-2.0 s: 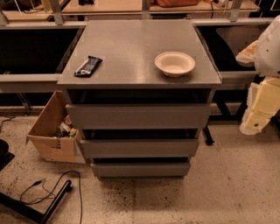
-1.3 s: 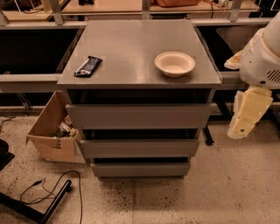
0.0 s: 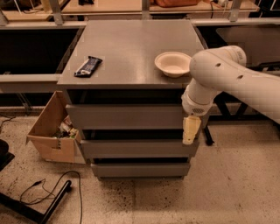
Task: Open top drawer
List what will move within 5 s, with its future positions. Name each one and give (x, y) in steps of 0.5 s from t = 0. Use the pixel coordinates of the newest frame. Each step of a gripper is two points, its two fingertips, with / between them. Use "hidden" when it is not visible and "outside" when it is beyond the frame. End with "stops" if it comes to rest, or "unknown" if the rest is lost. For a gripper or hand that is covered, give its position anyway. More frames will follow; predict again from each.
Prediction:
grey top drawer: (139, 98) (139, 98) (139, 100) (139, 104) (139, 109) (139, 111) (140, 117) (139, 122) (140, 125) (139, 129) (140, 133)
robot gripper with yellow fingers: (188, 142)/(183, 97) (180, 137)/(177, 97) (179, 131)/(177, 104) (181, 125)/(180, 113) (182, 129)/(181, 122) (183, 131)/(182, 124) (186, 139)/(185, 131) (190, 146)/(188, 139) (192, 151)/(190, 144) (198, 158)/(196, 150) (202, 163)/(200, 155)

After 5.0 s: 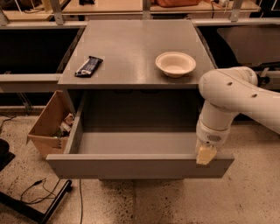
grey top drawer: (140, 133) (140, 135) (140, 139) (140, 140) (140, 141) (140, 142) (140, 143) stops
robot gripper with yellow fingers: (202, 163)/(200, 155) (204, 167)/(202, 158) (211, 173)/(209, 165) (211, 174)/(208, 166) (211, 175)/(209, 167) (213, 177)/(210, 168) (214, 179)/(211, 171) (214, 179)/(211, 171) (216, 185)/(211, 165) (220, 194)/(212, 156) (226, 210)/(215, 165)

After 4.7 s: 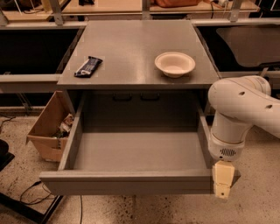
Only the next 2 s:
grey top drawer: (140, 143) (140, 145) (140, 153) (140, 160) (140, 160)
robot gripper with yellow fingers: (221, 196)/(212, 153) (228, 217)/(217, 171) (229, 218)/(221, 190) (227, 212)/(224, 202) (226, 207)/(222, 199)

